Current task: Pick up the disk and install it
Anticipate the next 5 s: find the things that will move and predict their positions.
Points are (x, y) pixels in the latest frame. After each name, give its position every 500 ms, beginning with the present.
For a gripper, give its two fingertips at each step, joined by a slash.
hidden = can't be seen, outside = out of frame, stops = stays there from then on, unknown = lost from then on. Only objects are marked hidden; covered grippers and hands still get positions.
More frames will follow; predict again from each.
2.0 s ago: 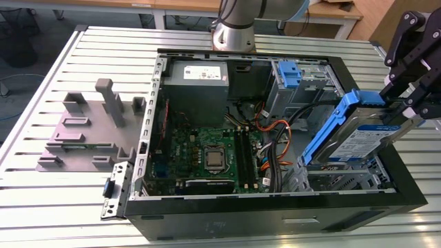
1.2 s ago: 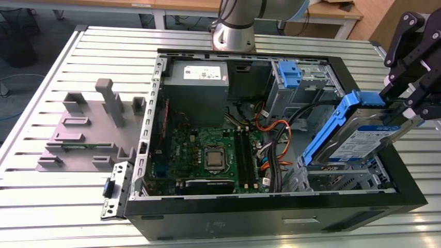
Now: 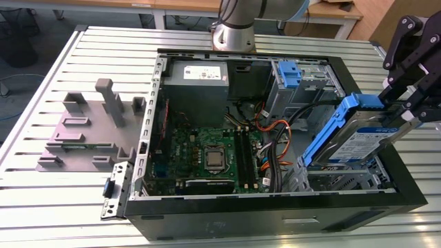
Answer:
hard disk in blue caddy: (356, 134) (356, 135) (354, 137) (351, 140) (348, 144) (345, 147) (342, 151) (340, 154) (338, 156) (335, 159) (332, 163)
black two-finger gripper: (376, 107)/(386, 123) (375, 108)/(385, 124) (373, 111)/(382, 127) (369, 115)/(378, 131) (364, 120)/(372, 135) (360, 124)/(368, 140) (356, 128)/(364, 143) (353, 131)/(360, 147) (350, 135)/(357, 151) (347, 138)/(354, 154) (343, 139)/(354, 156)

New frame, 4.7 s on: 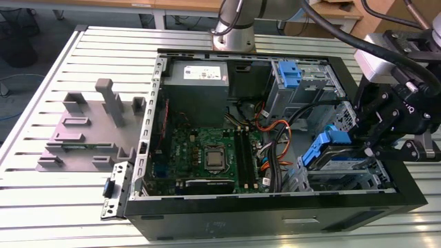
hard disk in blue caddy: (334, 161) (331, 165) (324, 173) (320, 178) stops
black two-finger gripper: (346, 140)/(353, 156) (342, 138)/(355, 157) (338, 137)/(356, 158) (337, 137)/(356, 158) (336, 138)/(352, 158) (335, 138)/(349, 157) (334, 139)/(346, 157) stops

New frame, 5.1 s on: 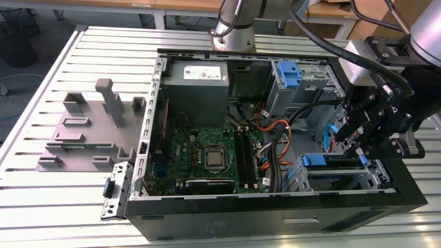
black two-finger gripper: (335, 138)/(345, 156) (334, 136)/(345, 154) (334, 135)/(344, 152) (334, 132)/(344, 150) (334, 128)/(343, 146) (333, 126)/(342, 143) stops

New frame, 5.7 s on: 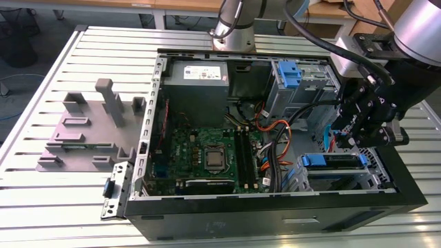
black two-finger gripper: (330, 129)/(339, 146) (331, 130)/(338, 145) (332, 132)/(337, 144) (332, 134)/(336, 142) (333, 135)/(336, 141) (333, 136)/(336, 141) (331, 138)/(335, 143) (330, 140)/(334, 146) (330, 142)/(334, 148) (331, 145)/(334, 151) (331, 147)/(334, 153)

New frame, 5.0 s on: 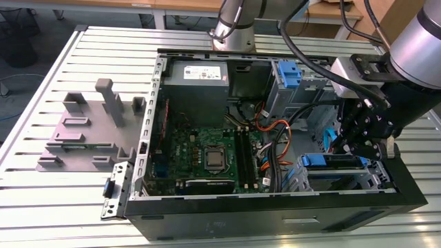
black two-finger gripper: (331, 147)/(334, 153) (332, 149)/(335, 155) (332, 151)/(335, 157) (331, 152)/(335, 158) (331, 153)/(334, 159) (331, 153)/(334, 159) (329, 151)/(335, 161) (329, 149)/(336, 162) (332, 146)/(339, 159) (335, 143)/(341, 156) (336, 142)/(342, 156)

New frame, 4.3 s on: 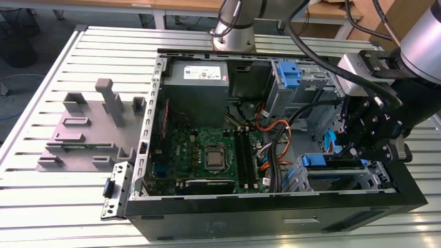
black two-finger gripper: (335, 143)/(341, 156) (336, 142)/(342, 156) (336, 142)/(342, 156) (337, 141)/(343, 155) (337, 141)/(343, 155) (337, 141)/(343, 155) (337, 141)/(343, 154) (337, 139)/(343, 153) (337, 138)/(343, 151) (338, 136)/(345, 150) (340, 135)/(347, 149)

